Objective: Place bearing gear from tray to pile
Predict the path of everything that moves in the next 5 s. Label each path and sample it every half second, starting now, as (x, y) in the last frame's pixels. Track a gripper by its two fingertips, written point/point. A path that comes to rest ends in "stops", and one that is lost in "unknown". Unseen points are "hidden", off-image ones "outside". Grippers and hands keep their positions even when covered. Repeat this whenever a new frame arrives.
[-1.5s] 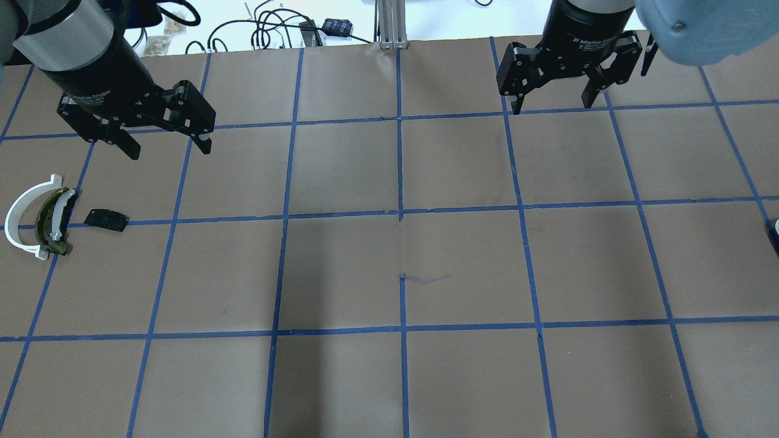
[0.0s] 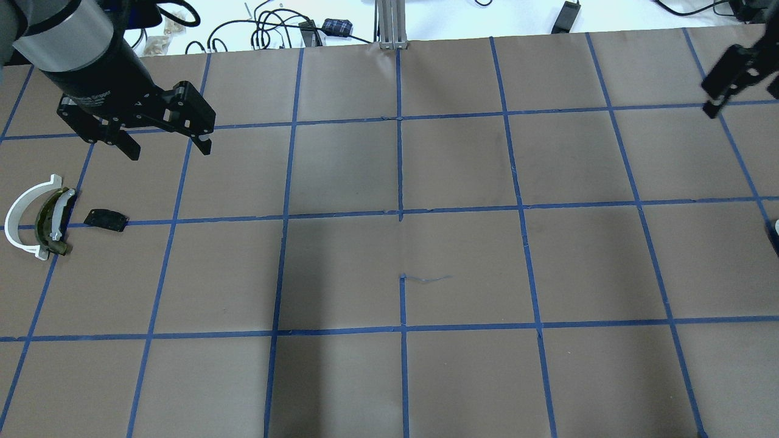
robot's right gripper: (711, 112)/(772, 93) outside outside outside outside outside outside outside outside outside (778, 204)/outside

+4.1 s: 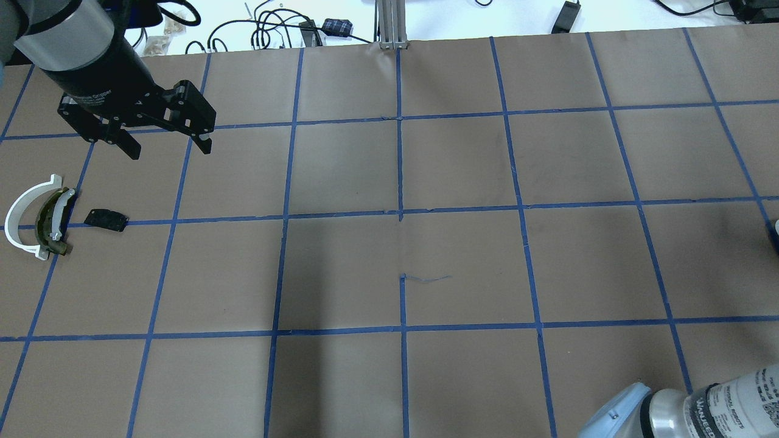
small black bearing gear: hidden hidden (666, 168) (586, 173) (483, 184) (442, 199) (402, 214) stops
robot's left gripper: (141, 154)/(206, 149) (141, 154)/(206, 149) (140, 153)/(206, 148) (137, 151)/(203, 145) (138, 153)/(204, 148) (136, 152)/(202, 148) (150, 152)/(212, 146) (279, 152)/(330, 140) (356, 184)/(399, 174) (382, 211)/(422, 202) (384, 213)/(422, 206)
robot's right gripper: outside outside (745, 189)/(749, 180) (587, 168)/(596, 162) (446, 196)/(457, 193) (396, 212)/(410, 210) (444, 180)/(483, 169) (656, 142)/(703, 123) outside outside outside

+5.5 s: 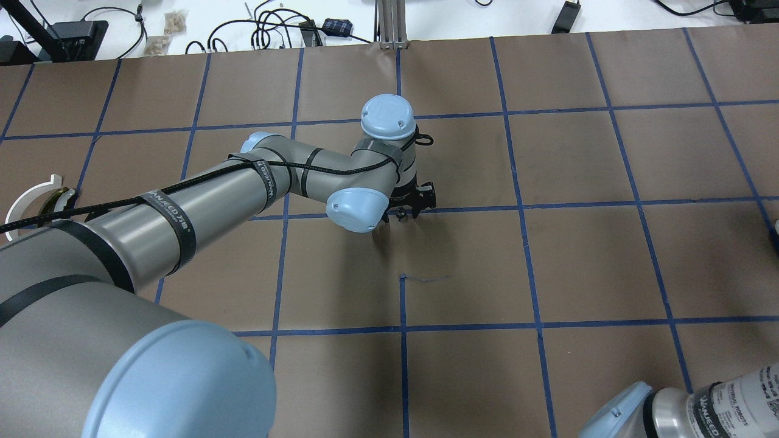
small black bearing gear: (400, 214) (383, 207) (317, 194) (145, 203) (89, 237) (96, 251) stops
small black bearing gear: hidden hidden hidden hidden hidden (677, 158) (579, 178) (462, 205) (390, 225) stops
robot's left gripper: (386, 220)/(414, 216) (391, 218)/(405, 215) (318, 198)/(332, 199) (144, 207)/(158, 209) (83, 240)/(96, 240) (87, 250)/(100, 251) (63, 236)/(101, 239) (68, 197)/(114, 198) (124, 165)/(175, 164) (177, 165)/(232, 161) (246, 174)/(299, 165)
robot's right gripper: outside outside outside outside outside (722, 159)/(735, 154) (569, 178)/(582, 175) (453, 206)/(464, 205) (386, 225)/(397, 226) (434, 163)/(474, 166) (547, 139)/(612, 140)

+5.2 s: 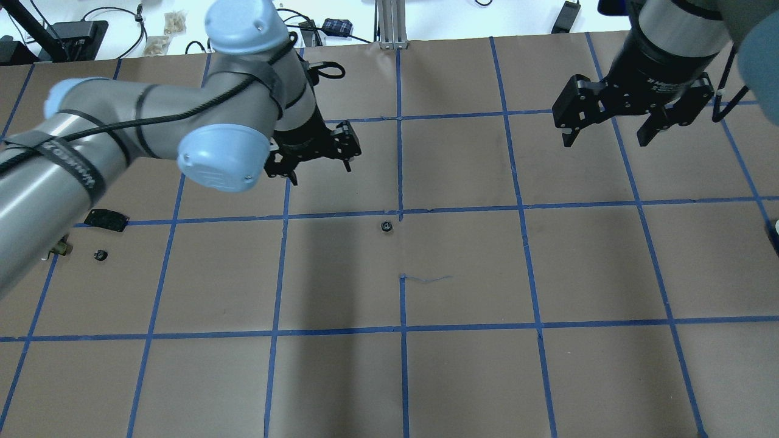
small black bearing gear: (386, 226) (386, 226) (386, 226) (386, 226) (386, 226) (381, 225) (322, 212) (196, 218) (118, 250) (100, 261) (108, 258)
robot's left gripper: (293, 180)/(342, 167) (355, 209)/(399, 197) (361, 228)/(403, 221) (359, 232)/(396, 228) (366, 229)/(395, 225) (376, 228)/(390, 226) (329, 209)/(340, 208) (193, 217)/(205, 217) (101, 256)/(112, 256) (98, 265)/(109, 265) (102, 259)/(113, 258)
robot's right gripper: (569, 142)/(638, 141) (572, 135)/(645, 136) (556, 88)/(625, 92) (558, 75)/(628, 77) (556, 74)/(626, 77) (556, 73)/(625, 77) (560, 88)/(631, 92) (569, 109)/(642, 110) stops

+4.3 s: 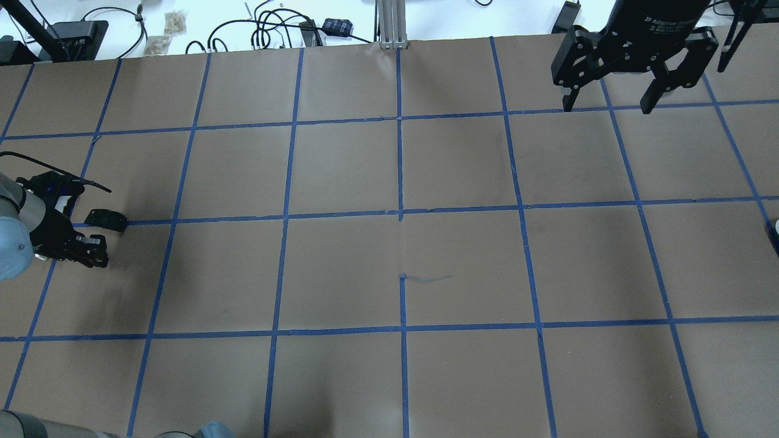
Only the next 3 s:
small black bearing gear: (96, 263) (104, 260) (112, 257) stops
robot's left gripper: (94, 263)/(105, 263) (103, 263)/(113, 263) (91, 250)/(118, 250) (81, 214)/(129, 217) (127, 188)/(184, 182) (169, 168)/(237, 161) (147, 158)/(218, 155)

